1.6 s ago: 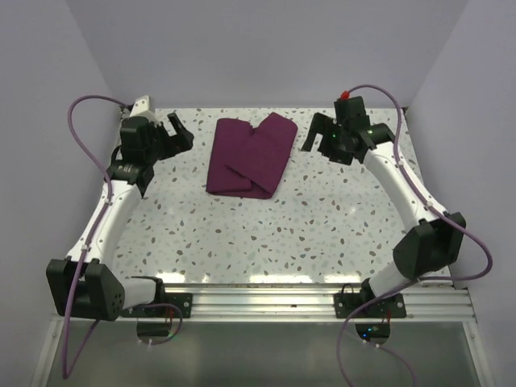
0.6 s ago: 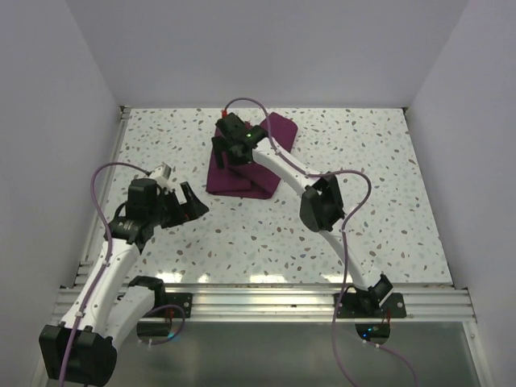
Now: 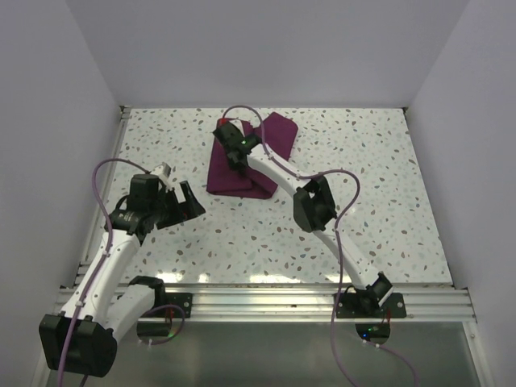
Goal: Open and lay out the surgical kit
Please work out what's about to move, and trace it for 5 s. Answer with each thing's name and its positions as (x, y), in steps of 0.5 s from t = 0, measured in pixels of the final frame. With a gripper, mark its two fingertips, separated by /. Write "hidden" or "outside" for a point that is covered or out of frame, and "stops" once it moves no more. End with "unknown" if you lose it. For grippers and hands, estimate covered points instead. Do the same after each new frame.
purple cloth wrap: (251, 156) (261, 154) (271, 151) (274, 151) (269, 155) (230, 193) (239, 197) (239, 197) (239, 197) (239, 197) (244, 199)
robot's left gripper: (180, 218)/(204, 210) (180, 203)/(205, 195) (208, 188)/(233, 186) (257, 168)/(281, 173) (260, 172)/(260, 172) (196, 171)/(199, 171) (210, 185)/(224, 185) (206, 187)/(222, 187) (203, 187)/(219, 187) (190, 180)/(216, 180) (188, 181)/(213, 179)
robot's right gripper: (239, 166)/(241, 166) (287, 143)/(287, 143) (332, 175)/(356, 178) (341, 171)/(368, 178) (341, 173)/(368, 179) (331, 165)/(357, 171) (280, 181)/(307, 184) (282, 204)/(307, 207) (298, 207)/(301, 207) (303, 207)/(303, 207) (313, 204)/(313, 204)

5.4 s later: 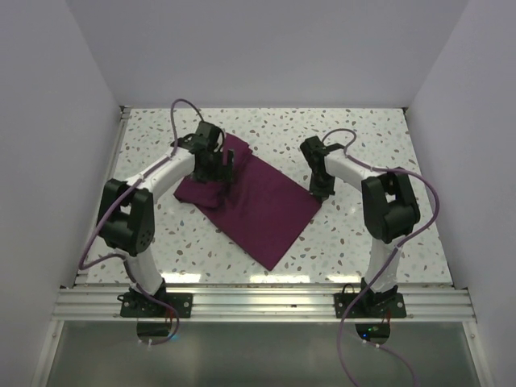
purple cloth wrap: (252, 201) (254, 200) (247, 188) (241, 182) (240, 183) (231, 220) (229, 231) (229, 232) (229, 232) (230, 231) (236, 223)
robot's left gripper: (207, 182)/(231, 183) (215, 189)/(217, 189) (167, 164)/(167, 164) (126, 198)/(150, 186) (120, 179)/(144, 165) (112, 168)/(136, 150) (116, 175)/(140, 157) (137, 184)/(159, 171) (148, 181)/(168, 170) (157, 172)/(159, 171) (165, 165)/(165, 165)
robot's right gripper: (322, 201)/(322, 201) (325, 199)/(325, 199) (331, 180)/(331, 180) (329, 148)/(329, 148) (287, 170)/(287, 170) (310, 302)/(310, 302) (284, 279)/(312, 265) (297, 182)/(323, 188) (306, 170)/(329, 177) (316, 175)/(317, 175) (315, 165)/(315, 165)

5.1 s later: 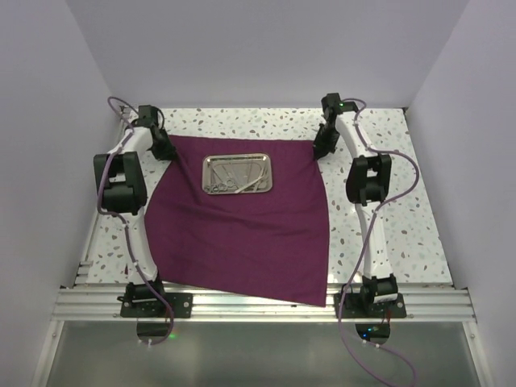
purple cloth wrap: (239, 219) (253, 204) (261, 198) (263, 196) (264, 196) (264, 196) (264, 196) (259, 201) stops
steel instrument tray: (237, 174) (251, 160) (257, 154) stops
thin steel tweezers: (250, 185) (264, 170) (271, 163) (270, 164) (270, 164) hidden (270, 164) stops
flat steel forceps: (231, 177) (245, 164) (251, 158) (250, 159) (250, 160) hidden (250, 160) (249, 160) (248, 160) hidden (248, 160)
robot's left gripper: (174, 158)/(174, 158) (188, 140)/(188, 140) (172, 171)/(189, 162) (156, 181)/(180, 170) (168, 155)/(185, 147) (178, 140)/(190, 134) (185, 137)/(185, 137) (185, 132)/(185, 132) (172, 132)/(190, 122) (166, 124)/(186, 114) (209, 150)/(220, 147)
robot's right gripper: (317, 159)/(317, 159) (332, 138)/(332, 138) (329, 127)/(348, 139) (305, 129)/(327, 138) (286, 181)/(310, 186) (206, 209)/(221, 205) (196, 254)/(199, 253) (193, 267)/(193, 267) (177, 272)/(199, 259) (234, 160)/(258, 158) (287, 154)/(294, 155)

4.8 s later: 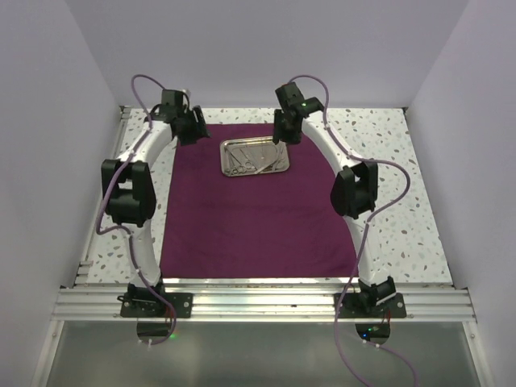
steel instrument tray: (255, 156) (255, 156) (255, 156) (255, 156) (255, 156) (255, 156) (255, 156) (255, 156) (255, 156) (256, 163) (255, 185)
thin steel tweezers: (268, 165) (268, 165) (268, 165) (268, 165) (268, 165) (268, 165) (268, 165) (268, 165) (268, 165) (270, 172) (269, 195)
flat steel forceps: (248, 160) (248, 160) (248, 160) (248, 160) (248, 160) (248, 160) (248, 160) (248, 160) (248, 160) (250, 167) (249, 189)
robot's left gripper: (197, 141)/(210, 136) (211, 153)/(220, 150) (209, 154)/(217, 152) (212, 160)/(219, 158) (213, 159)/(220, 158) (217, 156)/(222, 154) (219, 142)/(223, 141) (218, 158)/(222, 157) (223, 161)/(223, 161) (223, 163)/(223, 163) (220, 186)/(220, 186)
robot's right gripper: (276, 144)/(286, 145) (292, 155)/(299, 156) (289, 156)/(295, 157) (286, 160)/(290, 161) (286, 161)/(289, 161) (286, 161)/(289, 161) (286, 160)/(289, 161) (287, 161)/(289, 161) (287, 160)/(289, 161) (290, 165)/(290, 165) (291, 192)/(291, 192)

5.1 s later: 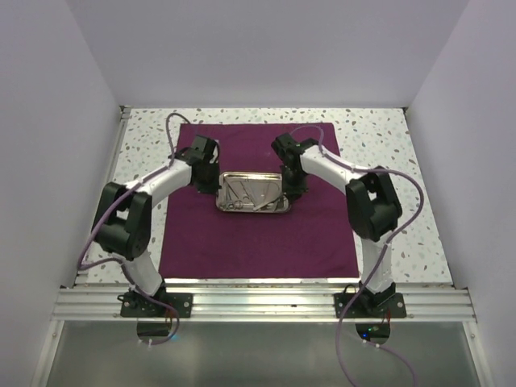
steel instrument tray: (254, 192) (258, 227) stops
thin steel tweezers: (268, 202) (277, 237) (277, 238) (277, 238) (278, 236) (269, 190) (273, 169) (285, 160) (289, 157) stops
flat steel forceps: (248, 196) (255, 231) (257, 232) (257, 232) (257, 232) (258, 233) (258, 233) (258, 233) (258, 233) (259, 232) (261, 229)
robot's left gripper: (218, 192)/(218, 192) (221, 232)/(221, 232) (208, 208)/(232, 208) (211, 199)/(233, 199) (209, 202)/(231, 202) (210, 196)/(230, 197) (222, 194)/(239, 195) (241, 200)/(255, 201) (254, 221)/(266, 221) (249, 231)/(261, 231) (267, 220)/(267, 220)
robot's right gripper: (291, 201)/(291, 201) (297, 236)/(298, 236) (290, 216)/(302, 216) (276, 218)/(283, 218) (270, 223)/(277, 222) (269, 200)/(269, 200) (287, 157)/(287, 157) (280, 156)/(300, 157) (303, 159)/(327, 161) (310, 183)/(333, 184) (310, 185)/(333, 185)

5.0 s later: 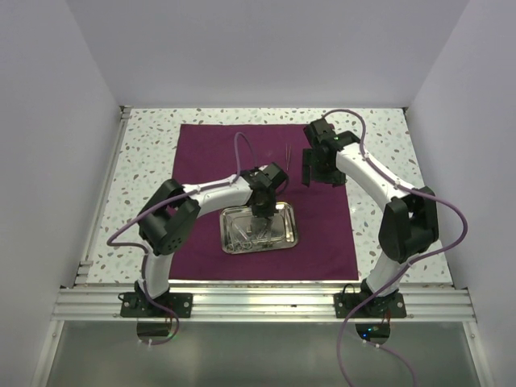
flat steel forceps: (261, 229) (256, 225) (252, 215) (252, 201) (252, 198) (252, 198) (252, 198) (253, 191) (253, 174) (249, 158) (249, 158)
robot's left gripper: (268, 220)/(268, 220) (263, 217)/(263, 217) (249, 190)/(249, 190) (250, 146)/(255, 145) (239, 178)/(254, 179) (243, 191)/(256, 191) (246, 197)/(256, 198) (251, 198)/(253, 198) (259, 165)/(259, 165) (241, 157)/(258, 158) (227, 179)/(244, 180)
robot's right gripper: (310, 185)/(332, 185) (307, 177)/(329, 179) (307, 174)/(328, 176) (306, 176)/(329, 178) (308, 183)/(331, 185) (309, 184)/(332, 186) (310, 185)/(333, 187) (309, 182)/(332, 184) (309, 183)/(332, 184) (315, 185)/(338, 186) (284, 198)/(308, 197)

